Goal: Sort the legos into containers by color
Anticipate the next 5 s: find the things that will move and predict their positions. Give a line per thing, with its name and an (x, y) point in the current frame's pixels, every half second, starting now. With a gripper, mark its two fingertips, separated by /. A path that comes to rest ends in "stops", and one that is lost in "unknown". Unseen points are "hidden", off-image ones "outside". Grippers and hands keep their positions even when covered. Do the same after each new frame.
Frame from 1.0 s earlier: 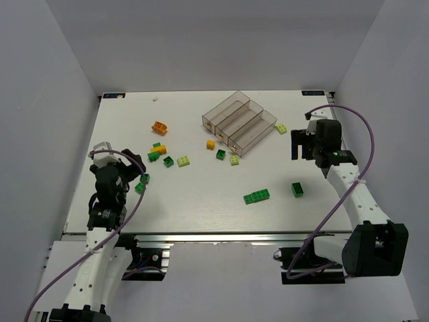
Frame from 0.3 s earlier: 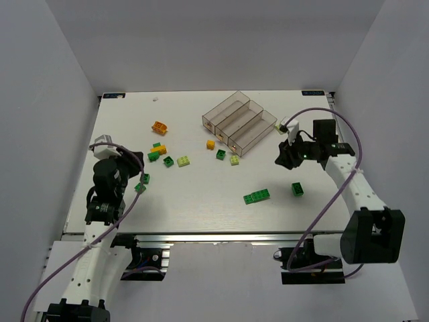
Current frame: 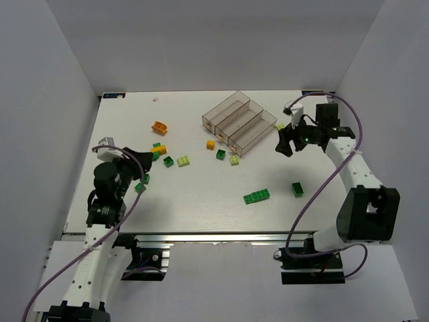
lime green lego brick: (282, 129) (282, 129) (282, 129) hidden hidden (279, 121) (256, 121) (258, 124) (260, 131) stops
robot's left gripper: (143, 157)/(152, 152) (143, 159)/(155, 150) (143, 163)/(155, 152) (143, 159)/(155, 148) (146, 154)/(157, 143) (153, 154)/(164, 144) (150, 158)/(162, 148) (155, 162)/(167, 151) (183, 155)/(193, 150) (189, 153)/(200, 150) (179, 159)/(190, 166)
robot's right gripper: (276, 149)/(288, 138) (285, 143)/(298, 135) (281, 134)/(293, 127) (277, 131)/(287, 125) (283, 133)/(288, 130) (276, 126)/(280, 121) (254, 126)/(258, 121) (255, 127)/(261, 120) (257, 122)/(268, 110) (256, 147)/(260, 143) (257, 147)/(261, 141)

